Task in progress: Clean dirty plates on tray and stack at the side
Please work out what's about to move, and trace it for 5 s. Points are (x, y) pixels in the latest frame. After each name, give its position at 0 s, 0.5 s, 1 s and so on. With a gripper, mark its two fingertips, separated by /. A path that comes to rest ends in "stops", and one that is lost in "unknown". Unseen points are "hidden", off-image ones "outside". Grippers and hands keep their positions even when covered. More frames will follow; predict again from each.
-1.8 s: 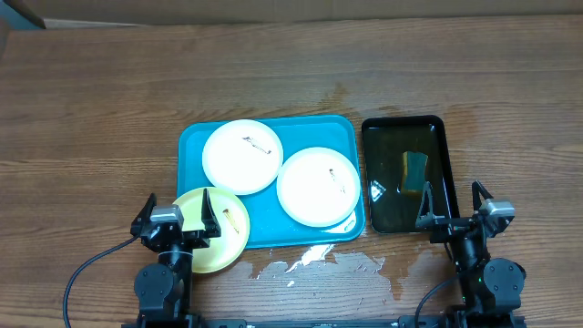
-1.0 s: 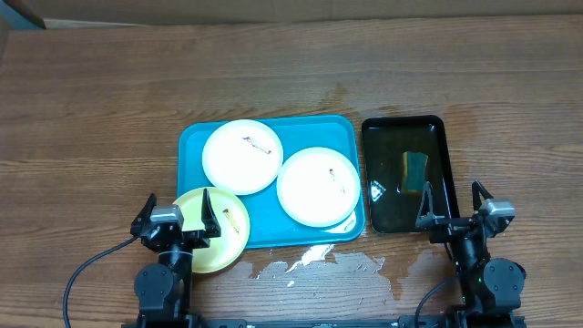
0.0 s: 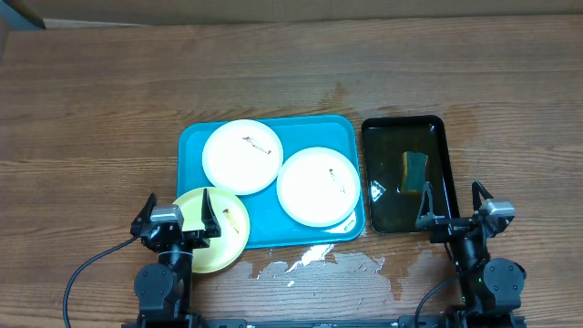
robot's left gripper: (156, 195)/(204, 190) (156, 195)/(204, 190) (156, 195)/(204, 190) (156, 195)/(204, 190) (156, 195)/(204, 190) (156, 195)/(204, 190) (153, 194)/(202, 189) (188, 218)/(230, 214) (197, 195)/(242, 182) (229, 180)/(271, 174) (255, 189)/(297, 190)
robot's right gripper: (427, 185)/(473, 183) (427, 185)/(473, 183) (427, 185)/(473, 183) (428, 185)/(473, 183) (430, 183)/(475, 185) (430, 150)/(479, 156) (426, 134)/(470, 143) (422, 134)/(458, 143) (414, 143)/(446, 153) (410, 141)/(440, 150) (398, 156)/(429, 162)

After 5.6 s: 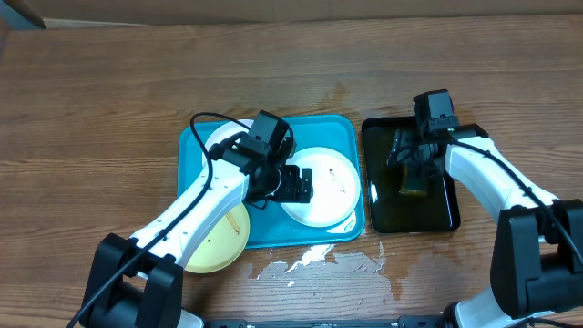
robot's left gripper: (273, 193)/(311, 192) (271, 198)/(305, 197) (276, 204)/(305, 203) (285, 203)/(294, 202) (278, 203)/(302, 201) (277, 203)/(302, 201) (268, 203)/(298, 203) (274, 196)/(296, 196) (273, 198)/(296, 198) (281, 197)/(286, 197) (283, 193)/(283, 193)
robot's right gripper: (397, 151)/(428, 156) (396, 155)/(424, 160) (404, 161)/(419, 163) (410, 165)/(412, 165) (404, 172)/(426, 175) (409, 201)/(413, 202) (399, 181)/(426, 188) (396, 182)/(421, 188) (395, 178)/(423, 184) (406, 180)/(411, 181) (418, 165)/(419, 165)

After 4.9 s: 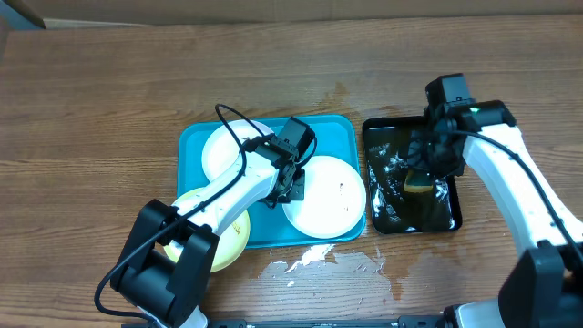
white plate: (324, 197) (315, 196) (310, 194) (311, 189) (314, 186) stops
green and yellow sponge: (419, 174) (417, 174) (408, 173) (381, 168) (338, 188) (332, 194) (333, 197) (332, 193) (332, 197) (332, 197) (328, 189)
robot's left gripper: (283, 195)/(283, 195) (271, 194)/(271, 194) (268, 193)/(268, 193) (270, 189)/(270, 189) (273, 187)/(273, 187) (272, 189)/(272, 189) (275, 192)/(275, 192) stops
robot's right gripper: (418, 167)/(418, 167) (409, 166)/(410, 167) (413, 165)/(414, 165) (377, 163)/(377, 163) (335, 185)/(336, 185) (312, 197)/(341, 183) (321, 199)/(347, 190) (330, 195)/(348, 187) (332, 208)/(344, 201) (338, 207)/(339, 206) (336, 198)/(337, 198)

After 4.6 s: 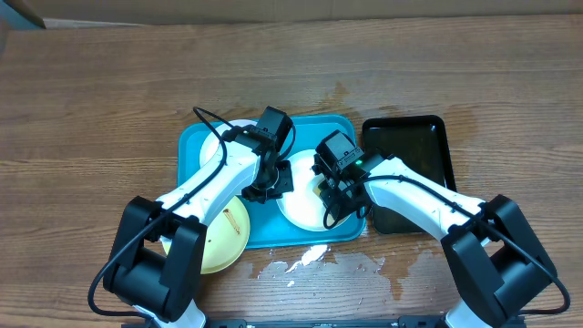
white plate: (316, 190) (314, 185) (313, 187) (314, 192) (315, 194) (315, 196) (315, 198) (316, 201) (316, 204) (316, 200) (313, 196)
green and yellow sponge: (332, 197) (327, 188) (324, 182) (328, 173) (322, 167) (313, 161) (311, 161) (320, 170) (328, 179) (334, 165) (359, 144)
robot's right gripper: (338, 206)/(339, 205) (335, 195)/(336, 195) (332, 187)/(333, 186) (337, 179)/(337, 179) (327, 172)/(328, 172) (316, 165)/(316, 165) (312, 167)/(312, 167) (325, 170)/(325, 170) (334, 183)/(334, 183) (335, 186)/(335, 186) (368, 149)/(368, 149)

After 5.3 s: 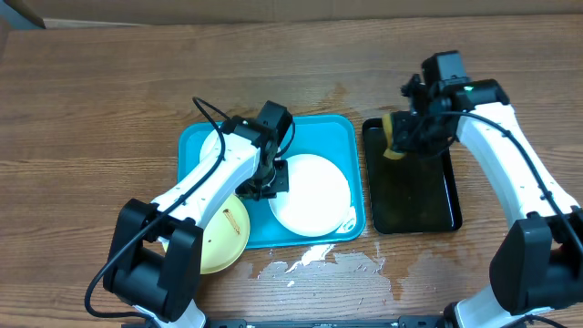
white plate: (310, 195) (301, 172) (304, 160) (315, 154) (327, 148) (311, 136) (240, 109) (117, 120) (120, 147) (120, 151) (120, 154)
green and yellow sponge: (394, 137) (416, 136) (425, 136) (427, 136) (429, 137) (424, 137) (411, 140) (403, 140) (403, 145) (405, 168) (406, 186)
robot's left gripper: (269, 194)/(269, 194) (258, 167)/(258, 167) (261, 149)/(261, 149) (287, 140)/(287, 140) (304, 140)/(304, 140) (290, 142)/(290, 142) (183, 97)/(184, 97) (75, 154)/(76, 154) (82, 175)/(94, 160) (113, 186)/(140, 153) (165, 181)/(196, 156)
robot's right gripper: (398, 144)/(398, 144) (419, 144)/(420, 144) (429, 143)/(429, 143) (430, 144)/(430, 144) (430, 144)/(430, 144) (427, 144)/(428, 144) (408, 148)/(408, 148) (403, 148)/(403, 148) (403, 150)/(404, 150) (408, 179)/(408, 179) (402, 190)/(411, 192)

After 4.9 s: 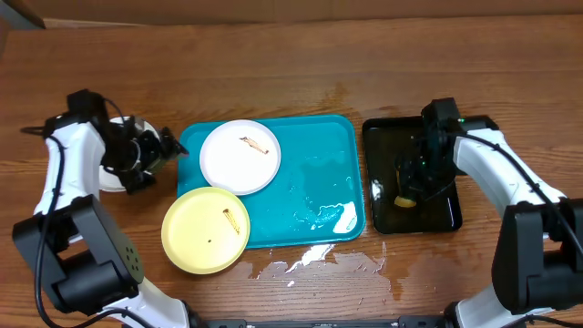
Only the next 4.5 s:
white plate: (240, 157) (240, 157) (240, 157) (240, 157) (240, 157) (240, 157) (247, 156) (254, 156) stops
yellow plate: (206, 230) (206, 230) (206, 230) (206, 230) (206, 230) (206, 230) (224, 232) (251, 236) (275, 233) (291, 227)
robot's left gripper: (159, 180)/(189, 154) (158, 174)/(194, 151) (165, 210)/(209, 190) (159, 233)/(196, 214) (155, 249)/(185, 227) (168, 256)/(196, 235) (186, 251)/(211, 234) (212, 235)/(238, 222) (232, 228)/(256, 221) (255, 209)/(279, 206)
robot's right gripper: (404, 192)/(409, 193) (396, 182)/(415, 186) (393, 180)/(411, 184) (393, 184)/(413, 188) stops

